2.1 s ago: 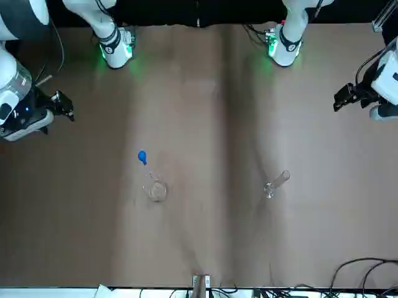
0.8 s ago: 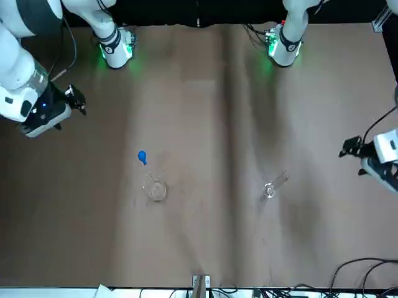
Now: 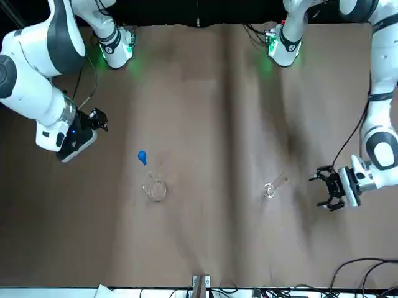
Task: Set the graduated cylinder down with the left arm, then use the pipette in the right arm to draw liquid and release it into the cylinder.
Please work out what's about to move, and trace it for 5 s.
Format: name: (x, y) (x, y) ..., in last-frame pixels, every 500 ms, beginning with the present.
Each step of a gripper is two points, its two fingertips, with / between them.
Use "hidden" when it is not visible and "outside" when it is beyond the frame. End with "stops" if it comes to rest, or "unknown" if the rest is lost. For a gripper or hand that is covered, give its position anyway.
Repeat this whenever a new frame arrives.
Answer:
glass graduated cylinder: (276, 184) (276, 184) (276, 184) (276, 184) (276, 184) (276, 184) (275, 184) (263, 187) (242, 189) (220, 183) (212, 179)
left gripper: (108, 130)/(106, 131) (111, 132)/(109, 133) (115, 134)/(113, 135) (128, 142)/(125, 143) (138, 147)/(131, 151) (144, 150)/(131, 157) (145, 149)/(133, 155) (146, 151)/(135, 156) (146, 153)/(136, 158) stops
right gripper: (309, 180)/(317, 206) (287, 176)/(290, 200) (278, 177)/(282, 201) (272, 178)/(275, 201) (268, 181)/(272, 199) (267, 184)/(270, 196) (266, 185)/(269, 196) (254, 189)/(257, 199) (235, 190)/(237, 200) (214, 183)/(216, 193) (207, 178)/(208, 188)

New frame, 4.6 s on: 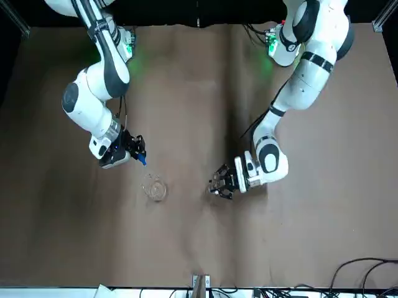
glass graduated cylinder: (215, 182) (211, 178) (206, 175) stops
right gripper: (210, 181)/(211, 191) (206, 178)/(207, 187) (202, 174)/(203, 183) (199, 171)/(200, 180) (200, 171)/(201, 181) (201, 172)/(202, 182) (202, 173)/(203, 184) (205, 172)/(207, 189) (215, 174)/(220, 197) (245, 171)/(249, 197) (277, 161)/(284, 188)

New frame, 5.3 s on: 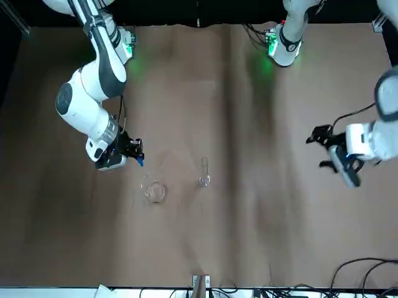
glass pipette with blue bulb: (146, 172) (146, 171) (146, 169) (144, 169) (143, 168) (143, 166) (143, 163) (146, 159) (152, 154) (160, 148) (168, 141)
left gripper: (144, 157)/(139, 159) (144, 156)/(139, 159) (143, 154)/(138, 157) (141, 154)/(137, 156) (139, 153)/(135, 155) (139, 150)/(135, 153) (139, 147)/(135, 150) (142, 142)/(138, 145) (147, 137)/(143, 140) (155, 130)/(150, 134) (163, 122)/(158, 126)
right gripper: (306, 142)/(319, 166) (333, 104)/(335, 108) (335, 100)/(336, 103) (335, 104)/(336, 108) (331, 110)/(332, 114) (323, 115)/(325, 119) (322, 116)/(324, 120) (320, 116)/(322, 119) stops

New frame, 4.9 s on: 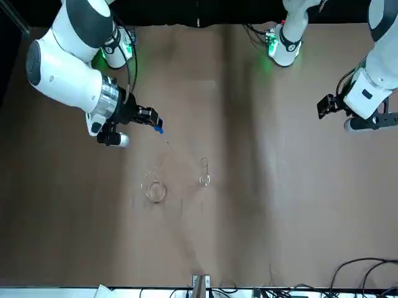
glass pipette with blue bulb: (167, 142) (173, 135) (181, 128) (183, 128) (191, 129) (192, 130) (191, 134) (193, 134) (195, 137) stops
left gripper: (162, 124)/(157, 127) (167, 115)/(162, 119) (174, 107)/(169, 112) (176, 107)/(171, 111) (184, 105)/(178, 110) (186, 107)/(181, 111) (186, 111)/(181, 115) (188, 111)/(183, 115) (190, 114)/(185, 118) stops

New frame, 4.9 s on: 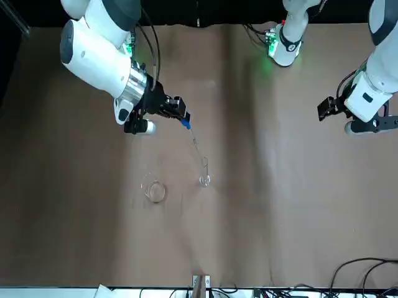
glass pipette with blue bulb: (194, 139) (194, 138) (194, 137) (196, 135) (198, 133) (200, 132) (200, 131) (202, 131) (203, 132) (202, 132) (197, 134)
left gripper: (190, 117)/(185, 120) (189, 116)/(186, 120) (190, 115)/(187, 119) (193, 113)/(190, 117) (197, 111)/(193, 115) (200, 109)/(197, 112) (202, 108)/(198, 112) (203, 108)/(199, 112) (204, 109)/(200, 113) (204, 108)/(201, 112) (199, 111)/(196, 116)

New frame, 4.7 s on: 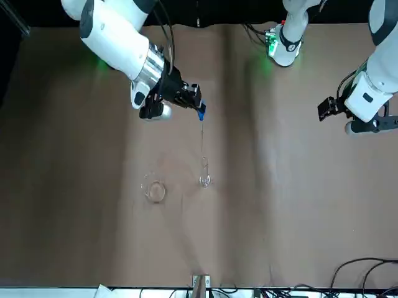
glass pipette with blue bulb: (202, 131) (193, 137) (183, 142) (173, 149) (154, 161) (149, 168) (147, 172) (149, 173) (152, 176) stops
left gripper: (205, 107)/(201, 112) (195, 115)/(191, 119) (185, 122)/(181, 126) (174, 130)/(170, 134) (153, 143)/(150, 146) (149, 152)/(146, 155) (147, 158)/(144, 161) (149, 160)/(146, 163) (152, 165)/(150, 167) (154, 165)/(153, 168) (157, 166)/(156, 170)

